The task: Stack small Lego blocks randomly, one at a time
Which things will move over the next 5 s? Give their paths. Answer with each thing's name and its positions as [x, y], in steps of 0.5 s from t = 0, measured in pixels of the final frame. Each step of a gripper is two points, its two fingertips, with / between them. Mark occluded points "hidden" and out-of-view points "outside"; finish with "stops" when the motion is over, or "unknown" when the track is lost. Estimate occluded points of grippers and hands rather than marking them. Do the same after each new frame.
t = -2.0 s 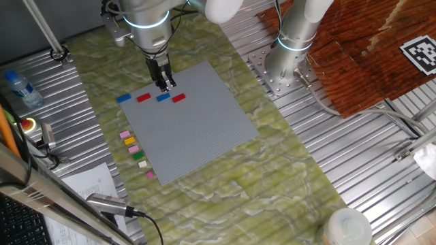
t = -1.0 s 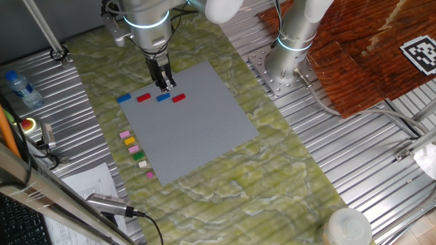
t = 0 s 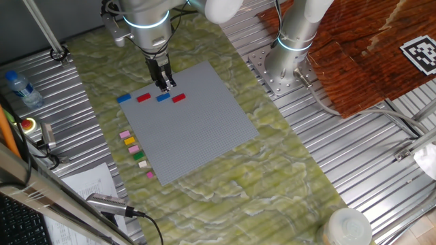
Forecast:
gripper: [165, 91]/[165, 91] [165, 91]/[165, 91] [163, 93]/[163, 93] [158, 98]/[158, 98] [151, 105]/[151, 105] [139, 111]/[139, 111] [135, 112]/[135, 112] [135, 112]/[135, 112] [133, 115]/[133, 115] [128, 122]/[128, 121] [124, 131]/[122, 126]

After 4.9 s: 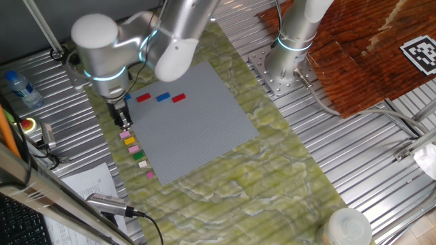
light pink Lego brick: [125, 135] [125, 135] [125, 135] [125, 135] [125, 135] [125, 135] [125, 135] [124, 134] [127, 131] [133, 125] [144, 120]
gripper: [125, 129]/[123, 125] [124, 132]/[122, 128] [126, 135]/[121, 128] [126, 135]/[122, 129] [126, 135]/[123, 130] [125, 135]/[123, 131] [126, 135]/[123, 131] [125, 135]/[124, 132] [124, 131]/[123, 129] [141, 122]/[139, 120] [158, 115]/[157, 113]

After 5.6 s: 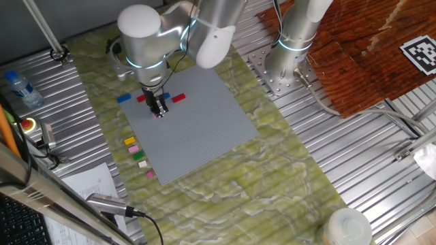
light pink Lego brick: [157, 114] [158, 114] [159, 113] [166, 112] [172, 109] stops
gripper: [158, 115]/[157, 113] [159, 116]/[157, 113] [159, 114]/[158, 112] [168, 112]/[166, 109] [172, 110]/[170, 108] stops

